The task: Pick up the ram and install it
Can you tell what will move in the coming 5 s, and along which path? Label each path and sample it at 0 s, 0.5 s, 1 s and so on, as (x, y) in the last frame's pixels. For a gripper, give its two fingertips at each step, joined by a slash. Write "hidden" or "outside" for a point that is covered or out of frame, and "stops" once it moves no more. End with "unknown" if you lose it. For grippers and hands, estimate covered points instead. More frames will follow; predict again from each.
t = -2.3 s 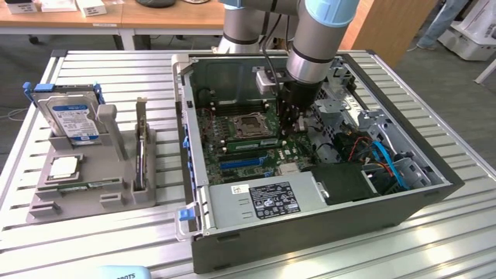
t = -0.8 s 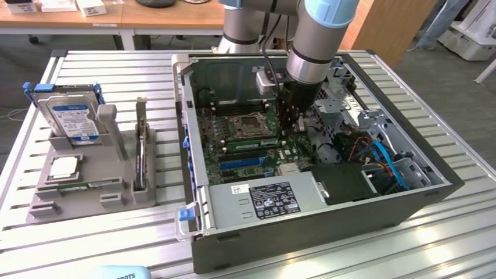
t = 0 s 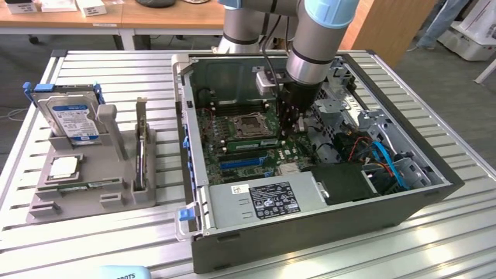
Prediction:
gripper: (281, 139)/(281, 139) (281, 139)/(281, 139) (281, 139)/(281, 139) (281, 139)/(281, 139) (282, 138)/(282, 138) (283, 136)/(283, 136) (283, 134)/(283, 134) (284, 134)/(284, 134) (280, 134)/(280, 134) (268, 135)/(268, 135) (259, 136)/(259, 136)

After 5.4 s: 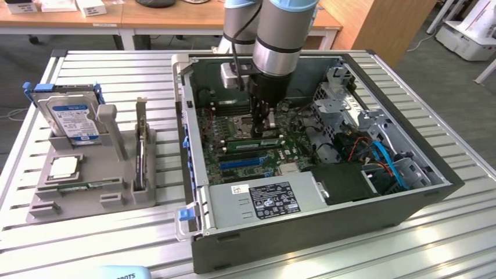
gripper: (255, 137)/(255, 137) (251, 137)/(251, 137) (248, 138)/(248, 138) (246, 138)/(246, 138) (246, 138)/(246, 139) stops

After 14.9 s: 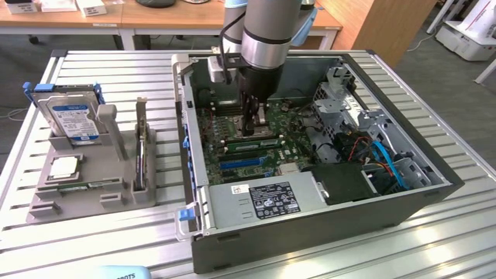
gripper: (247, 134)/(247, 134) (248, 132)/(248, 132) (248, 132)/(248, 132) (251, 131)/(251, 131) (258, 131)/(258, 131) (263, 130)/(263, 130) stops

